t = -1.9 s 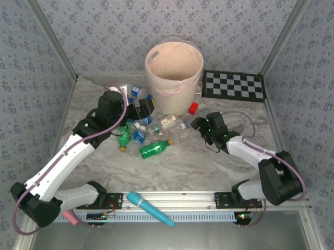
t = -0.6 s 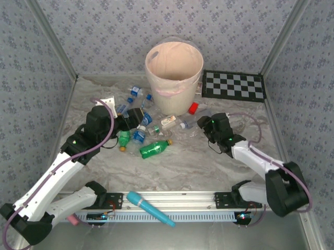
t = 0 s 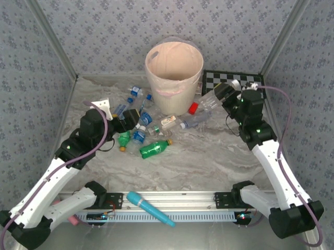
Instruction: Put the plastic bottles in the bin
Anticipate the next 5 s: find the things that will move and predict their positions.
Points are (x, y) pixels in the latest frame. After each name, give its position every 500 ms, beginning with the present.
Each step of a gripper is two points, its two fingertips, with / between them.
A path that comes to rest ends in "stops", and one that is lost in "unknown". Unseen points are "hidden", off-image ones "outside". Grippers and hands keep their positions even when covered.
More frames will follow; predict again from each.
clear bottle with white cap: (218, 95) (200, 63) (176, 48) (176, 49) hidden hidden hidden hidden hidden hidden hidden
bluish clear bottle with white cap: (196, 119) (196, 119) (196, 119) (196, 119) (196, 119) (196, 119) (196, 119) (197, 120) (197, 121) (199, 121) (205, 118)
robot's left gripper: (117, 116)/(135, 111) (109, 120)/(127, 115) (103, 124)/(121, 119) (102, 125)/(121, 120) (103, 126)/(121, 121) (111, 126)/(128, 122) (118, 124)/(135, 121) (122, 124)/(138, 122) (116, 124)/(133, 122) stops
robot's right gripper: (218, 87)/(225, 96) (199, 53)/(206, 63) (176, 38)/(184, 47) (173, 38)/(186, 51) (177, 43)/(191, 55) (198, 60)/(213, 71) (210, 97)/(223, 109) (202, 108)/(211, 120) (195, 113)/(202, 124) (196, 115)/(202, 124) (198, 115)/(202, 123)

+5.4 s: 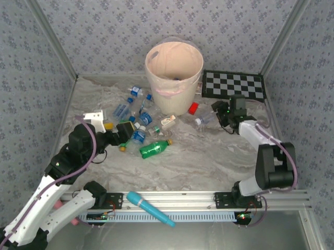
bluish clear bottle with white cap: (211, 116) (222, 87) (199, 59) (184, 49) hidden hidden hidden hidden hidden hidden hidden
robot's left gripper: (113, 124)/(131, 123) (108, 123)/(126, 121) (104, 125)/(122, 122) (100, 127)/(118, 124) (99, 128)/(117, 125) (100, 129)/(118, 126) (109, 132)/(128, 130) (122, 136)/(140, 137) (136, 142)/(152, 146) (142, 145)/(156, 151) (148, 150)/(160, 157)
robot's right gripper: (213, 107)/(217, 115) (222, 80)/(227, 88) (199, 50)/(205, 58) (183, 41)/(189, 49) (178, 41)/(189, 55) (180, 44)/(194, 56) (189, 71)/(205, 79) (201, 106)/(217, 112) (203, 113)/(217, 118) (201, 114)/(215, 118) (201, 114)/(215, 118)

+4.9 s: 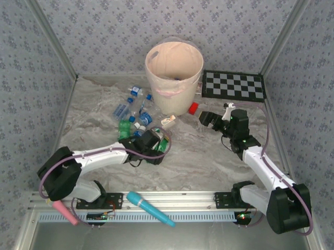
green bottle with yellow cap: (159, 148) (159, 147) (162, 142) (156, 107) (156, 71) (164, 45) (173, 39) (181, 67) (174, 74) stops
robot's left gripper: (147, 149)/(160, 156) (149, 151)/(159, 156) (152, 145)/(161, 151) (148, 114)/(159, 118) (148, 79)/(159, 81) (157, 55)/(169, 55) (164, 50)/(176, 49) (159, 52)/(179, 52) (158, 55)/(179, 55) (136, 82)/(157, 82) (120, 119)/(139, 117)
robot's right gripper: (201, 114)/(215, 118) (202, 114)/(215, 118) (204, 113)/(216, 117) (196, 113)/(209, 114) (190, 117)/(204, 116) (188, 119)/(204, 117) (189, 119)/(205, 116) (190, 119)/(206, 117) (190, 120)/(206, 117) (183, 123)/(199, 119) (176, 121)/(192, 117)

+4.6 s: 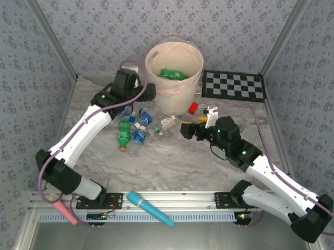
blue-label water bottle with white cap: (138, 139) (138, 139) (138, 139) (138, 139) (139, 139) (137, 137) (137, 109) (147, 75) (162, 49) (173, 47) (180, 56)
robot's left gripper: (130, 89)/(151, 88) (120, 125)/(138, 123) (122, 141)/(138, 139) (129, 144)/(143, 143) (132, 147)/(144, 147) (131, 144)/(142, 144) (128, 118)/(140, 118) (136, 83)/(149, 85) (152, 58)/(165, 60) (165, 57)/(178, 58) (168, 60)/(183, 61)
robot's right gripper: (182, 123)/(198, 119) (174, 122)/(191, 117) (170, 123)/(186, 117) (169, 122)/(186, 117) (169, 122)/(186, 117) (169, 123)/(185, 117) (170, 122)/(186, 116) (175, 122)/(191, 116) (184, 121)/(201, 116) (194, 123)/(212, 118) (195, 124)/(213, 119)

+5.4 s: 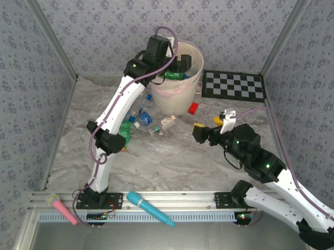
clear bottle with white label and green neck: (165, 124) (165, 124) (165, 124) (165, 124) (165, 124) (165, 124) (167, 125) (170, 126) (172, 127) (173, 128) (179, 116)
robot's left gripper: (167, 61)/(186, 61) (158, 63)/(179, 63) (140, 92)/(160, 92) (123, 111)/(142, 109) (115, 118)/(134, 116) (112, 120)/(132, 117) stops
robot's right gripper: (195, 124)/(213, 119) (191, 123)/(209, 118) (181, 123)/(199, 119) (174, 124)/(192, 128) (166, 119)/(181, 126) (162, 119)/(176, 126) (169, 121)/(182, 128) (170, 125)/(185, 130) (173, 128)/(185, 131) (173, 128)/(183, 130) (178, 123)/(188, 125)

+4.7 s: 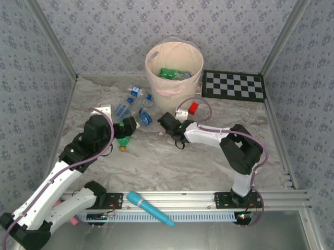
clear bottle with white label and green neck: (173, 128) (183, 108) (193, 88) (185, 67) (174, 57) (172, 66) (178, 70) stops
robot's left gripper: (112, 121)/(131, 118) (112, 120)/(132, 117) (116, 120)/(135, 118) (117, 121)/(136, 119) (112, 123)/(131, 121) (109, 123)/(129, 121) (109, 123)/(128, 121) (112, 133)/(132, 131) (113, 147)/(128, 143) (119, 149)/(129, 146) (121, 149)/(129, 147)
robot's right gripper: (173, 126)/(183, 128) (182, 116)/(193, 118) (190, 88)/(202, 91) (183, 60)/(195, 64) (172, 45)/(182, 51) (163, 44)/(179, 54) (168, 49)/(187, 58) (180, 75)/(199, 79) (180, 92)/(198, 93) (178, 97)/(197, 97) (175, 99)/(194, 99)

